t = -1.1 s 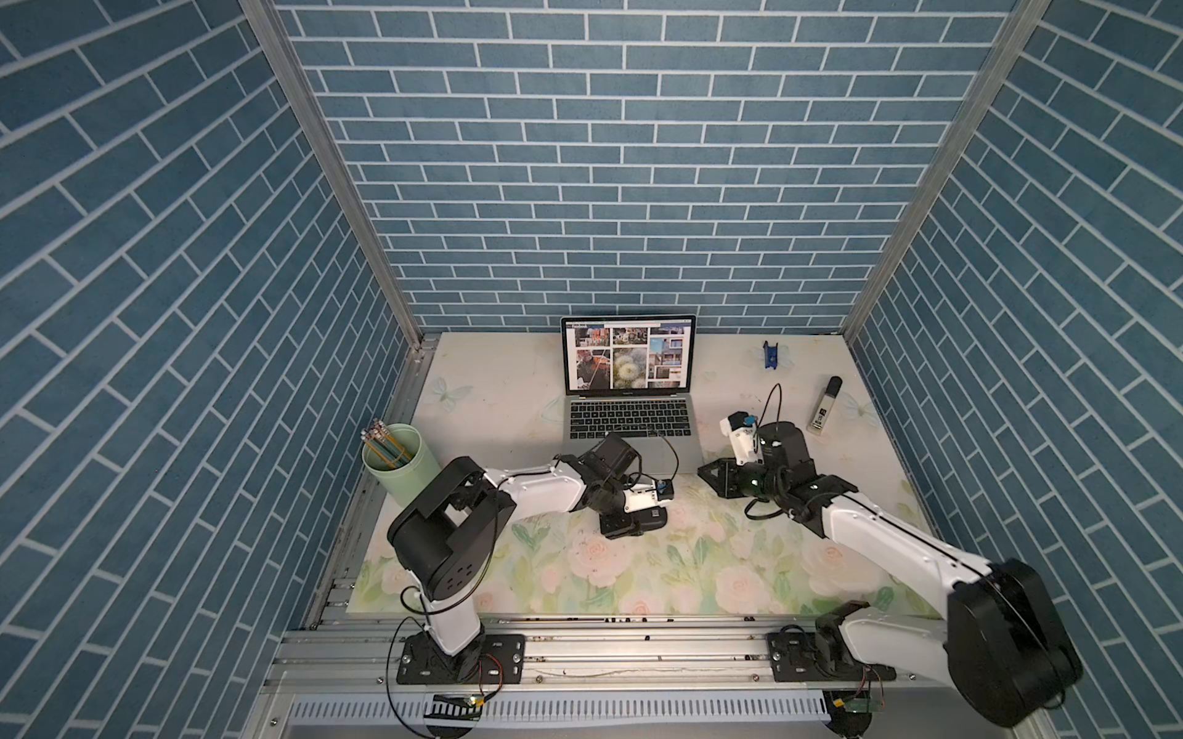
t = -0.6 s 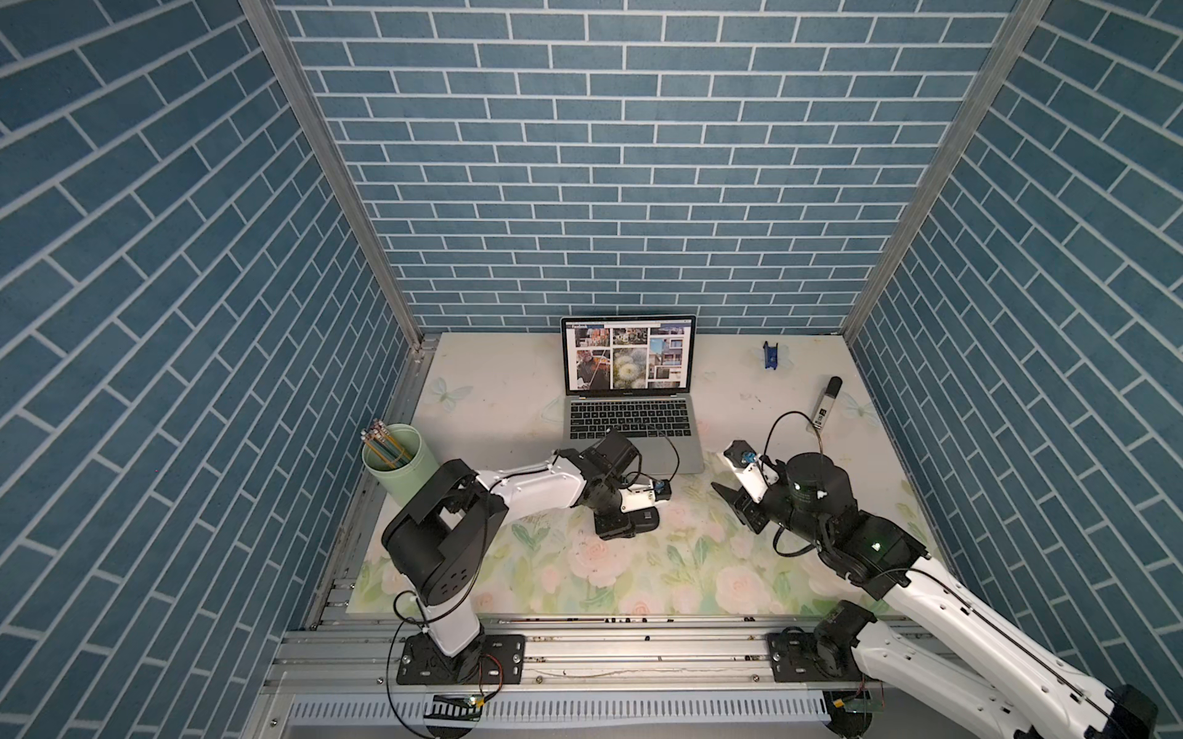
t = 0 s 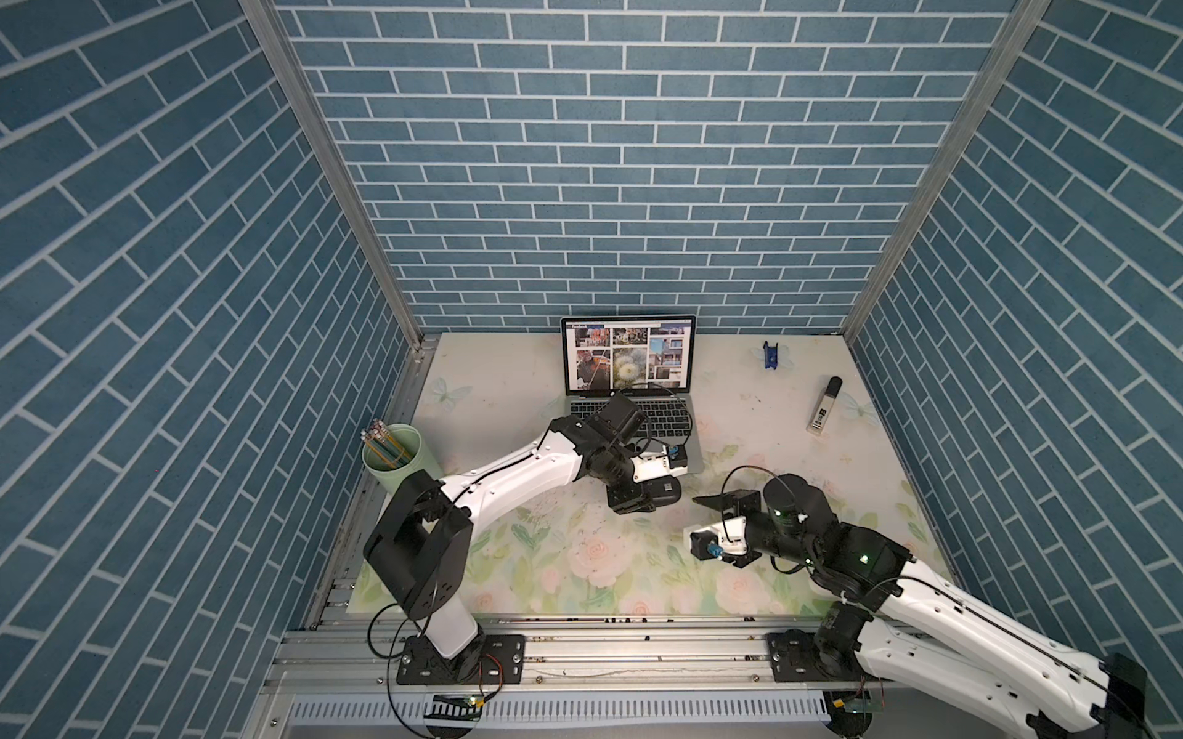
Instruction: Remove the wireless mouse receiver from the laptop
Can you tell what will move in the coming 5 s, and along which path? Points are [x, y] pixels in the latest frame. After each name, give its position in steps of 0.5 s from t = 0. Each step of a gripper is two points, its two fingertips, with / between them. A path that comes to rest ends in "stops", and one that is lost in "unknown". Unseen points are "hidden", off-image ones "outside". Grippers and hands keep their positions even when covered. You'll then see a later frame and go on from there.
black wireless mouse: [649, 493] [656, 499] [653, 500] [653, 503] [650, 508] [656, 493] [719, 458] [728, 466] stops
robot's left gripper: [647, 481]/[652, 510] [657, 489]/[660, 517] [658, 493]/[661, 520] [655, 493]/[659, 520] [664, 485]/[665, 531] [613, 449]/[624, 497] [551, 399]/[587, 436] stops
robot's right gripper: [696, 529]/[695, 499] [678, 521]/[676, 493] [668, 511]/[667, 493] [665, 510]/[664, 494] [666, 513]/[665, 503] [683, 509]/[685, 498] [730, 455]/[737, 455] [733, 474]/[739, 477] [733, 474]/[739, 477] [730, 468]/[747, 476] [734, 462]/[761, 473]

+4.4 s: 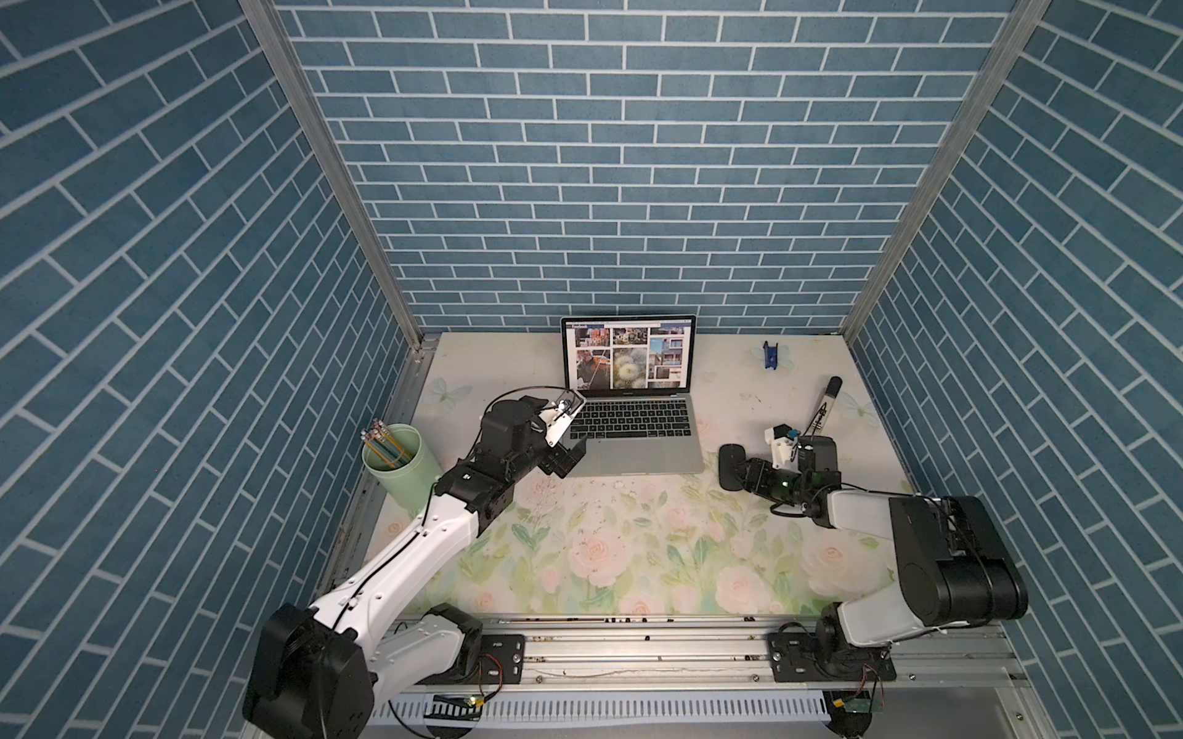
robot's left gripper: [547, 403]/[584, 437] [550, 406]/[586, 441] [550, 407]/[586, 442] [548, 409]/[584, 443] [548, 409]/[584, 444] [547, 409]/[583, 444] [547, 409]/[583, 444] [547, 411]/[583, 446] [532, 399]/[573, 429] [459, 435]/[508, 433] [445, 439]/[492, 431]
robot's right gripper: [730, 469]/[744, 475] [734, 463]/[759, 474] [709, 444]/[738, 451] [718, 451]/[753, 454] [713, 461]/[748, 463] [716, 469]/[743, 470] [717, 460]/[743, 459] [714, 457]/[755, 455] [722, 419]/[768, 415] [780, 462]/[831, 464] [791, 429]/[840, 434]

